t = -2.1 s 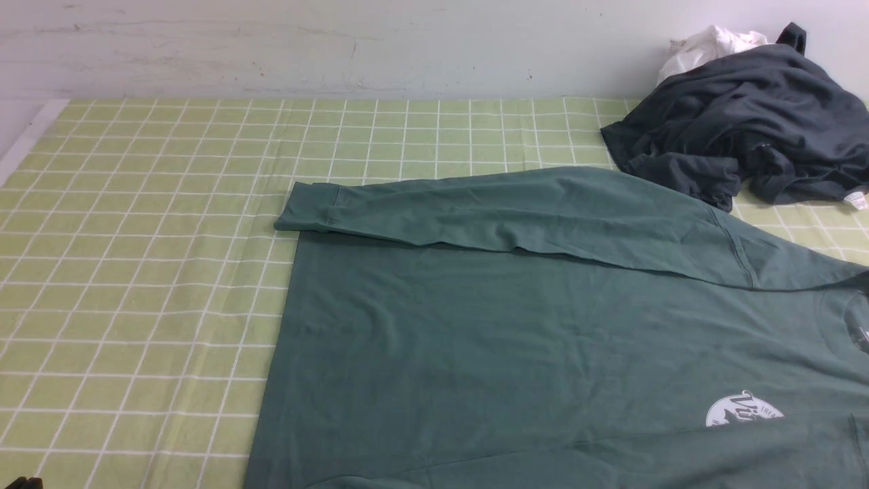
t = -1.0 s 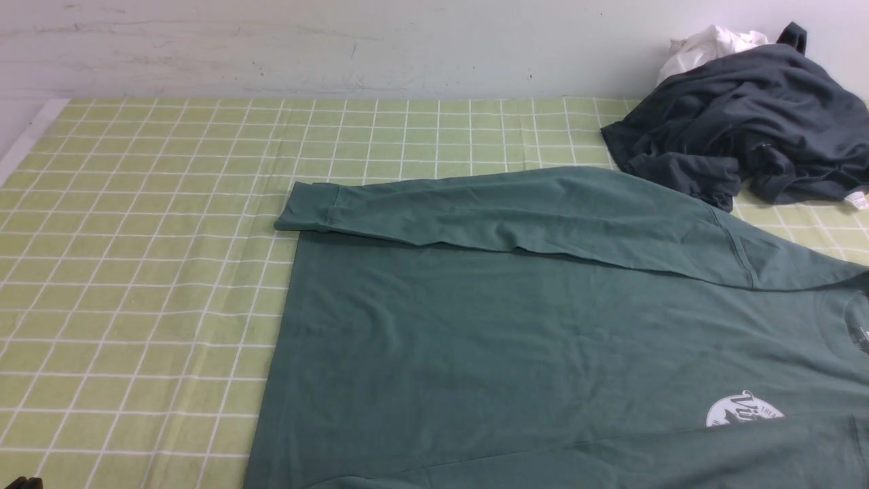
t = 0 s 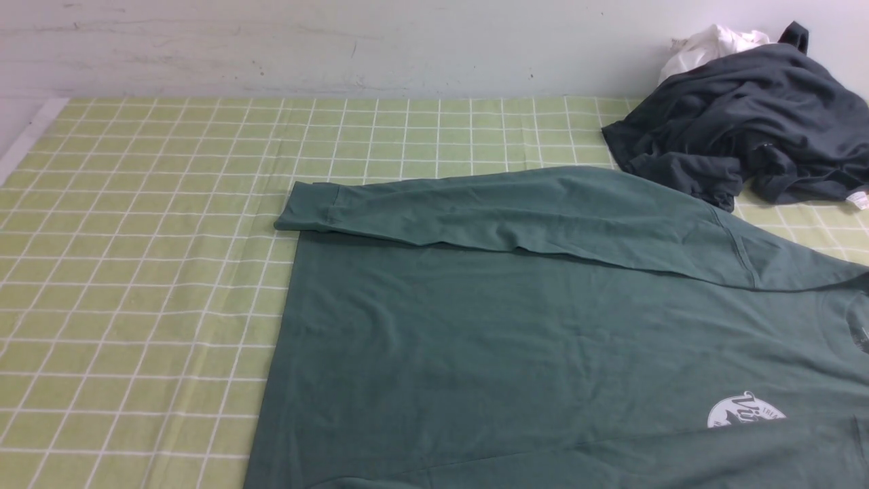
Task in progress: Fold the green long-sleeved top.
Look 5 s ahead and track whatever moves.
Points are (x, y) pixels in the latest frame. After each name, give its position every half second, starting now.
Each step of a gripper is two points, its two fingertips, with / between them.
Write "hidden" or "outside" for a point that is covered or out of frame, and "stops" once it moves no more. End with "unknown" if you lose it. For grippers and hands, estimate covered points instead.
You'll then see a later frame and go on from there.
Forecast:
robot's left gripper: outside (45, 257)/(45, 257) outside outside (273, 432)/(273, 432) outside outside (279, 321)/(281, 322) (301, 254)/(303, 255) (283, 197)/(318, 206) (271, 227)/(304, 219)
robot's right gripper: outside outside (742, 367)/(742, 367) (722, 345)/(722, 345) (721, 344)/(722, 344) (723, 343)/(723, 343) (723, 343)/(723, 343) (723, 341)/(723, 341) (725, 340)/(725, 340) (725, 338)/(726, 338) (712, 345)/(712, 345)

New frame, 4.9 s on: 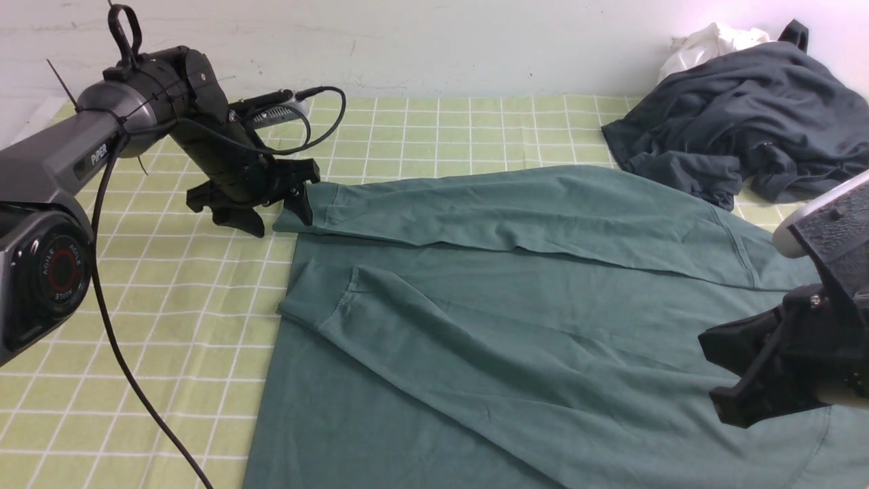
robot's left gripper: (265, 229)/(305, 220) (298, 207)/(300, 207) (287, 245)/(289, 245) (247, 382)/(273, 397) outside outside outside outside outside outside outside
robot's right gripper: (712, 345)/(712, 345) (713, 347)/(713, 347) (728, 357)/(728, 357) (727, 349)/(728, 349) (722, 350)/(722, 350) (720, 351)/(720, 351) (745, 387)/(745, 387) outside outside outside outside

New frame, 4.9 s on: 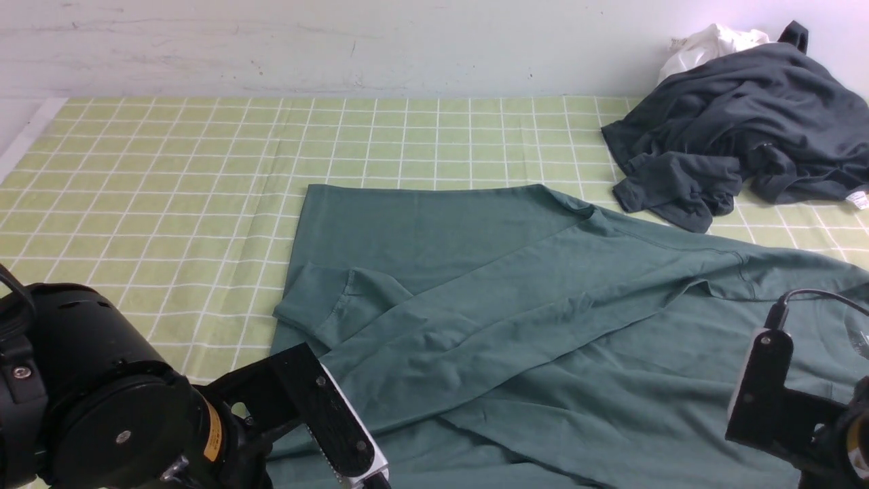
green long-sleeved top: (558, 353) (558, 353) (557, 352) (543, 312) (549, 272) (554, 270) (554, 270) (554, 269) (554, 268) (554, 268) (575, 262)
robot's left gripper: outside outside outside (269, 333)/(270, 334) (291, 194)/(292, 194) (306, 172)/(328, 181) (264, 65)/(269, 66) (158, 195)/(158, 195) (122, 400)/(122, 400) (149, 378)/(149, 378) (149, 378)/(149, 378)
robot's right gripper: outside outside/(819, 483) (822, 471)/(822, 468) (819, 368)/(820, 366) (732, 200)/(733, 198) (708, 209)/(724, 192) (599, 255)/(599, 255) (596, 167)/(597, 167) (813, 174)/(829, 174) (867, 306)/outside outside

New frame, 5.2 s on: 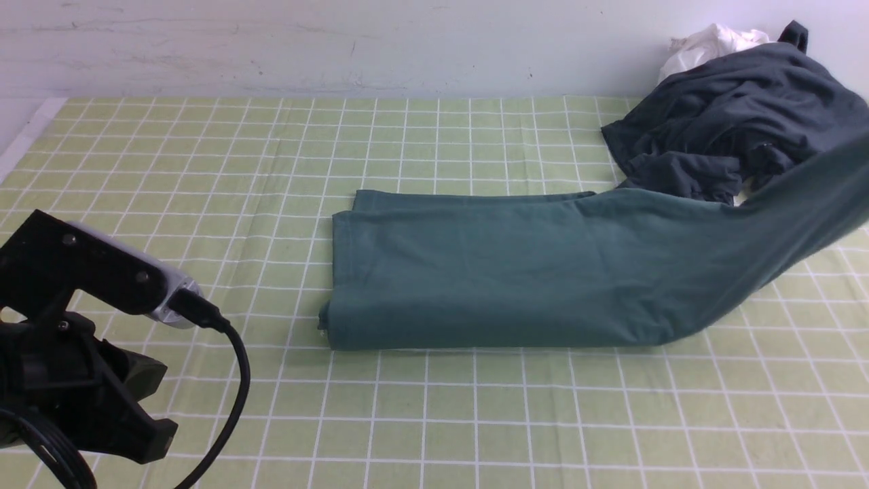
green long-sleeved top: (587, 259) (508, 252) (475, 273) stops
robot's left gripper: (150, 376)/(150, 376) (154, 373)/(154, 373) (156, 374)/(156, 374) (123, 344)/(123, 344) outside outside outside outside outside outside outside
robot's right gripper: outside (441, 144)/(443, 143) (322, 220)/(343, 210) (330, 276)/(340, 271) outside (795, 198)/(795, 198) outside (829, 458)/(829, 458) outside stops

